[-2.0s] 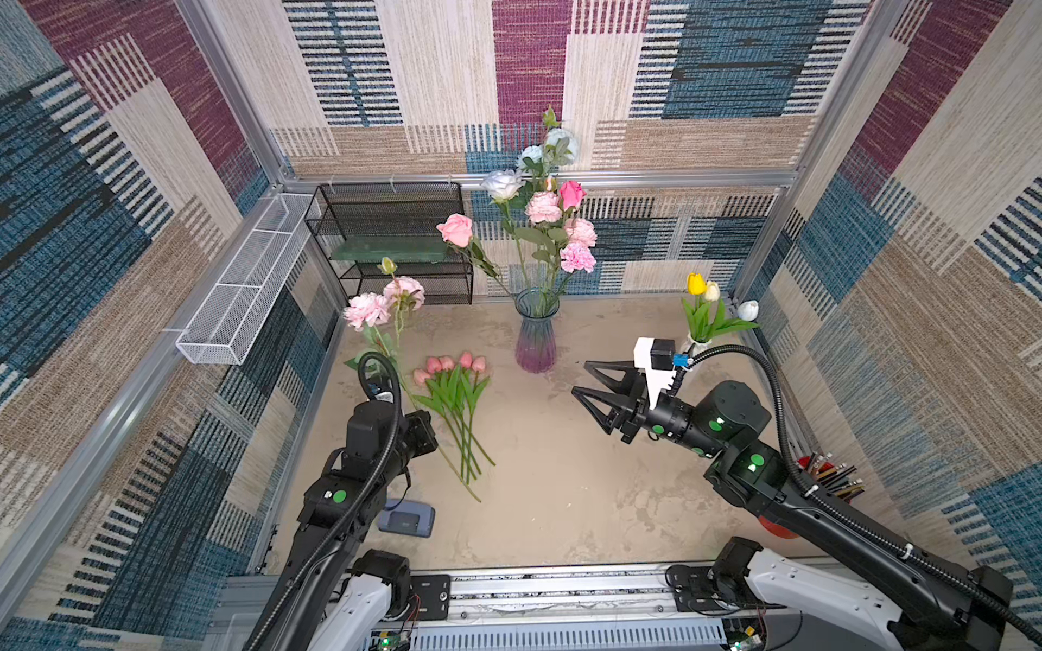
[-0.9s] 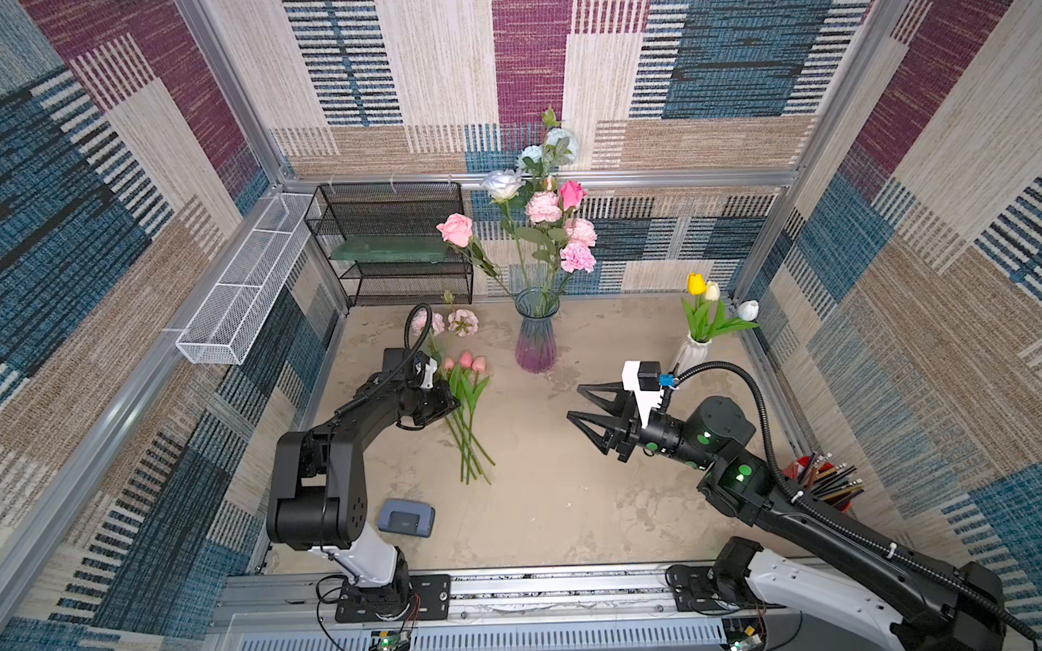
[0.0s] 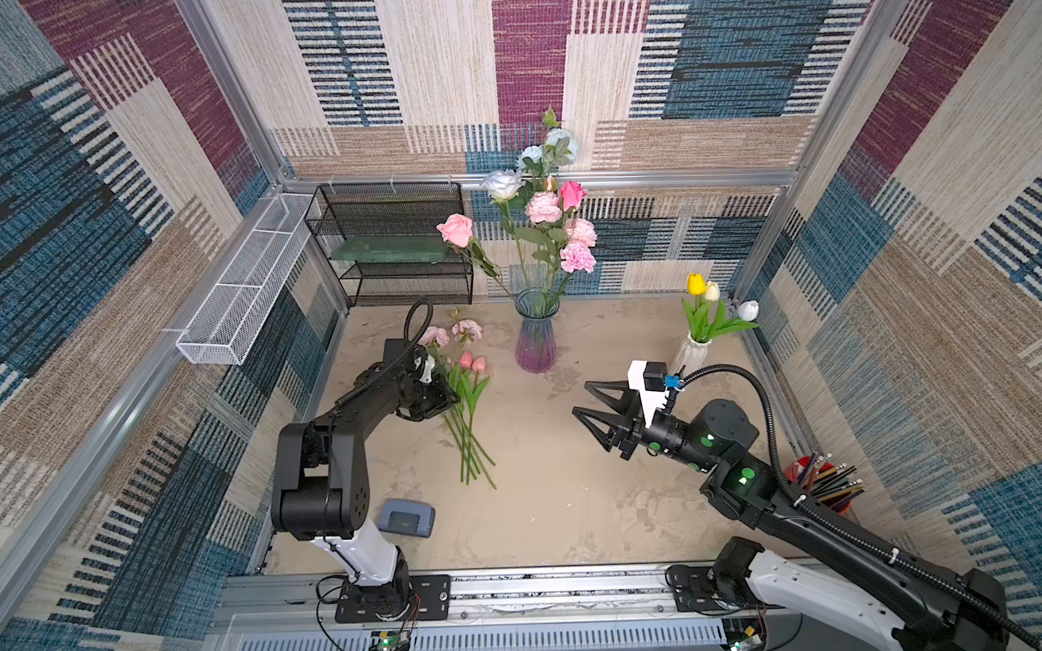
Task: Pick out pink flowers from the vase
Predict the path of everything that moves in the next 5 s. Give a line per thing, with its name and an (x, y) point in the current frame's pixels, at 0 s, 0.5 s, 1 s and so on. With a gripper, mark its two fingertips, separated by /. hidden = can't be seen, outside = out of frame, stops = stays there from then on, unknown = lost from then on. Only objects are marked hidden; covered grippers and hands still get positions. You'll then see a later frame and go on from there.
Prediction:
pale pink rose: (487, 265) (487, 265) (487, 265) (487, 265) (491, 257) (503, 230) (515, 204) (531, 239) (548, 316) (556, 322) (564, 319)
robot's left gripper: (452, 405)/(460, 400) (465, 410)/(475, 408) (457, 432)/(469, 434) (458, 440)/(470, 443) (463, 442)/(470, 444) (466, 443)/(472, 445) (464, 443)/(472, 446) (470, 444)/(481, 449) (500, 410)/(515, 422) (535, 390)/(546, 405) (538, 400)/(545, 411)
robot's right gripper: (574, 409)/(585, 386) (571, 387)/(582, 369) (532, 331)/(546, 314) (501, 304)/(515, 286) (505, 289)/(509, 285) (507, 278)/(508, 277) (510, 239)/(511, 237) (529, 318)/(530, 316) (540, 373)/(541, 371) stops

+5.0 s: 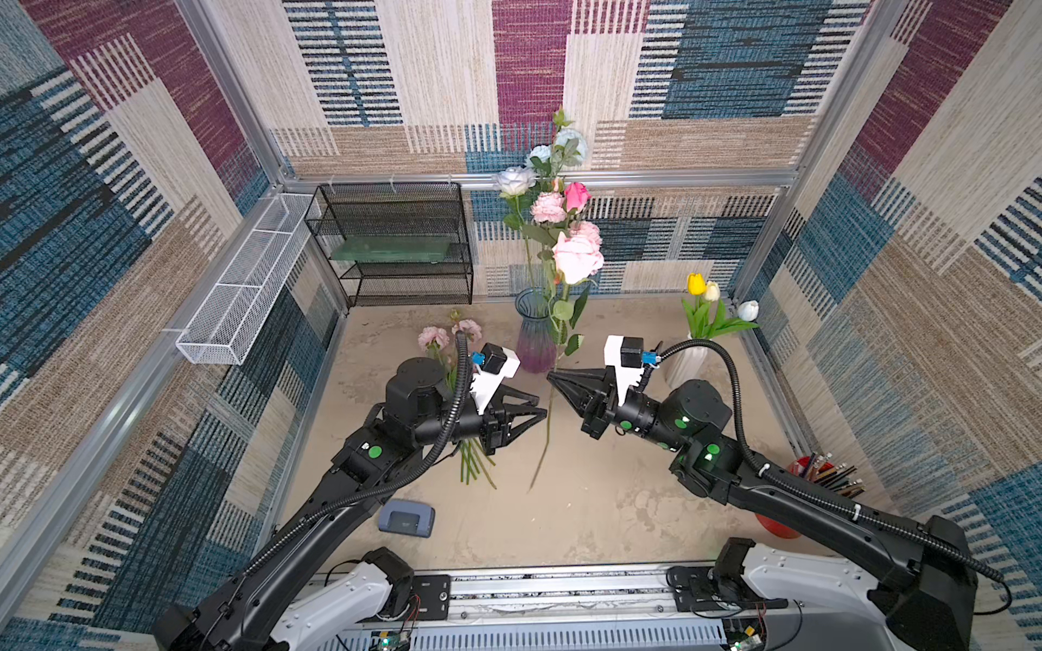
pale pink rose: (565, 319) (565, 317) (563, 321) (544, 332) (515, 350) (488, 369) (466, 384) stops
robot's left gripper: (538, 400)/(545, 412) (538, 402)/(549, 420) (554, 397)/(557, 401) (546, 403)/(547, 404) (493, 407)/(494, 407) (481, 406)/(482, 405) (478, 406)/(479, 405) (468, 405)/(473, 403) (457, 397)/(465, 393) (484, 415)/(495, 416) (464, 424)/(477, 427)
robot's right gripper: (548, 376)/(549, 374) (551, 374)/(552, 372) (548, 376)/(549, 374) (546, 387)/(552, 374) (560, 391)/(572, 371) (561, 381)/(577, 364) (577, 383)/(598, 364) (584, 382)/(606, 365) (599, 367)/(619, 355) (600, 345)/(616, 337) (563, 318)/(582, 308)

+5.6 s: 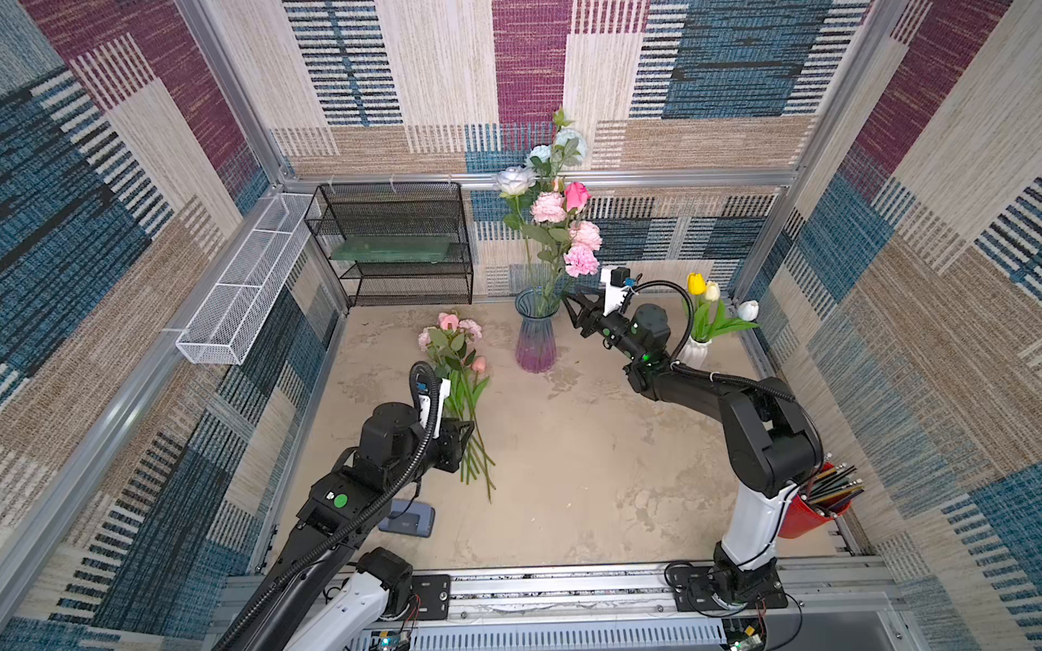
pink carnation: (565, 288) (565, 287) (572, 272) (604, 257) (627, 306) (609, 352) (603, 361) (593, 361) (557, 353) (470, 338) (433, 343)
robot's left gripper: (459, 422)/(473, 425) (456, 421)/(471, 424) (460, 424)/(474, 427) (461, 422)/(474, 426) (464, 422)/(478, 427) (520, 404)/(535, 418) (544, 404)/(553, 424) (558, 415)/(559, 416) (543, 417)/(543, 418) (476, 393)/(477, 393) (449, 385)/(449, 385)
robot's right gripper: (563, 292)/(576, 287) (565, 288)/(568, 287) (571, 276)/(571, 275) (604, 258)/(605, 257) (629, 307)/(630, 307) (607, 362)/(607, 361) (603, 371)/(604, 370) (599, 373)/(599, 372) (600, 384)/(609, 363) (606, 386)/(619, 364) (605, 390)/(617, 369)

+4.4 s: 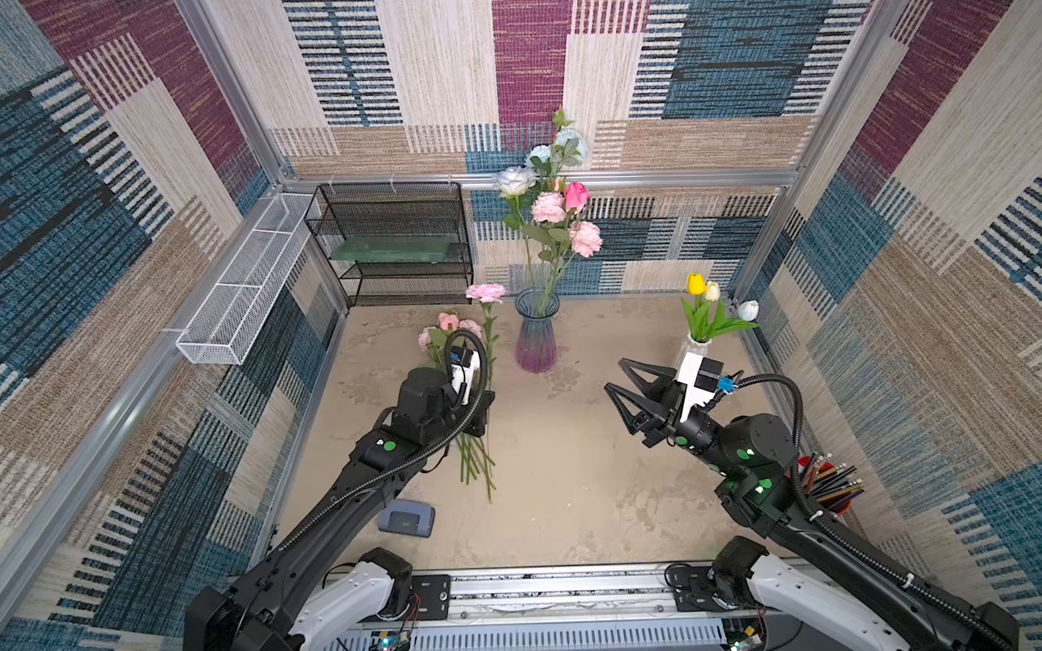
pink carnation: (487, 335) (435, 343) (428, 347) (429, 361) (425, 366) (422, 373) stops
robot's left gripper: (493, 395)/(494, 395) (453, 389)/(453, 389) (449, 382)/(449, 382) (458, 392)/(460, 392) (449, 390)/(458, 385) (438, 387)/(449, 383) (472, 418)/(484, 422) (465, 437)/(477, 442) stops
robot's right gripper: (607, 385)/(620, 363) (606, 388)/(618, 367) (605, 395)/(616, 374) (602, 396)/(614, 376) (603, 395)/(615, 375) (606, 388)/(620, 370) (593, 352)/(609, 341) (585, 312)/(598, 308) (554, 297)/(567, 292) (550, 287)/(557, 285) (551, 287)/(552, 287)

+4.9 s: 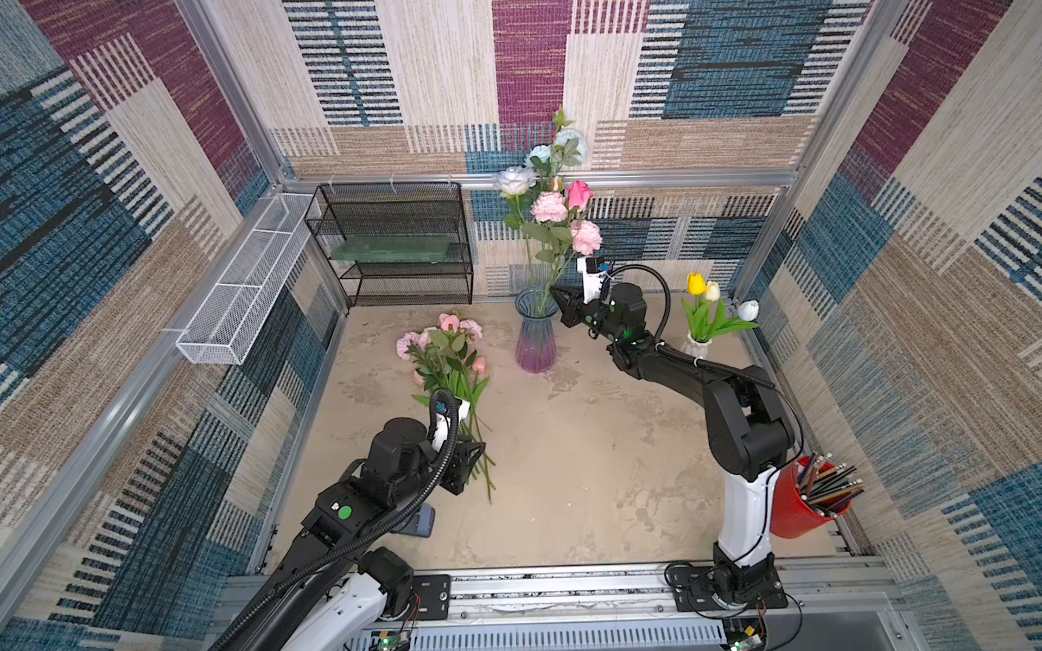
hot pink rose: (560, 254) (563, 246) (576, 213) (597, 175) (628, 145) (596, 246) (592, 294) (598, 300) (599, 301) (581, 314) (489, 338)
robot's left gripper: (472, 440)/(484, 446) (473, 440)/(485, 446) (473, 441)/(485, 447) (473, 440)/(485, 446) (472, 439)/(484, 446) (481, 418)/(495, 427) (531, 381)/(544, 396) (564, 380)/(575, 399) (572, 376)/(576, 383) (563, 387)/(564, 388) (489, 401)/(490, 401)
robot's right gripper: (552, 287)/(553, 286) (554, 282)/(555, 282) (563, 256)/(564, 255) (572, 236)/(573, 235) (592, 214)/(593, 212) (572, 318)/(572, 316) (576, 354)/(577, 352) (580, 358)/(581, 357) (579, 363)/(580, 362) (574, 377)/(582, 360) (587, 384)/(598, 364)

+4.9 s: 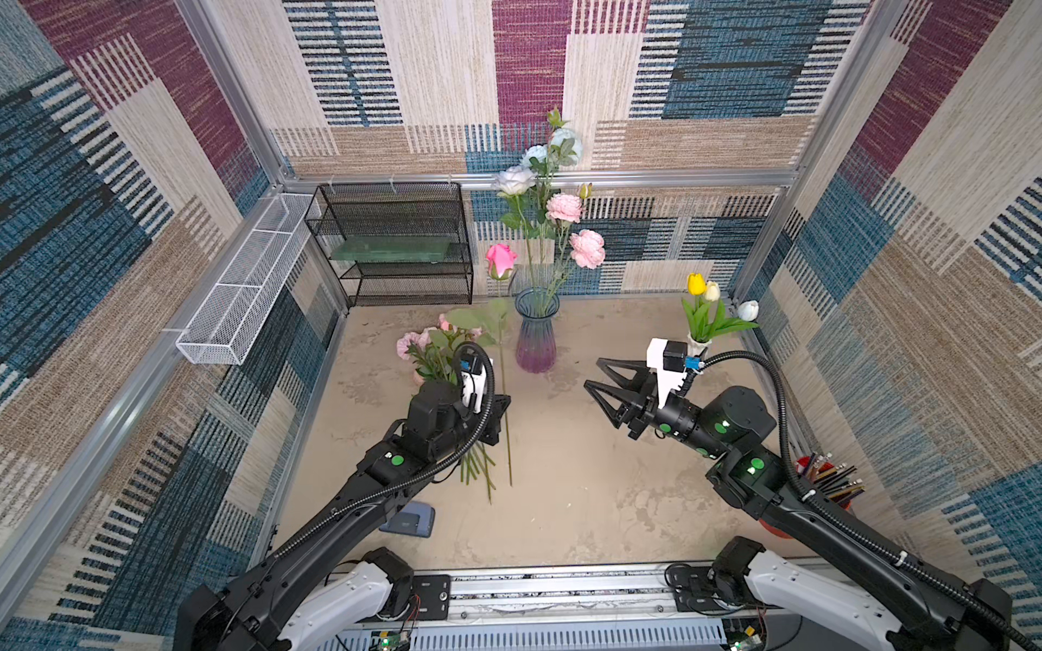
hot pink rose: (497, 332) (457, 361) (448, 370) stops
robot's left gripper: (507, 398)/(508, 398) (462, 411)/(463, 410) (473, 392)/(474, 391) (472, 402)/(478, 398) (461, 407)/(470, 402) (475, 404)/(487, 406) (463, 430)/(475, 435) (459, 442)/(472, 447) stops
robot's right gripper: (586, 383)/(597, 363) (589, 387)/(600, 366) (587, 390)/(600, 369) (584, 392)/(597, 372) (582, 389)/(595, 370) (607, 347)/(619, 341) (574, 318)/(589, 311) (562, 302)/(576, 297) (556, 290)/(566, 286) (558, 285)/(561, 284) (551, 279)/(552, 278)

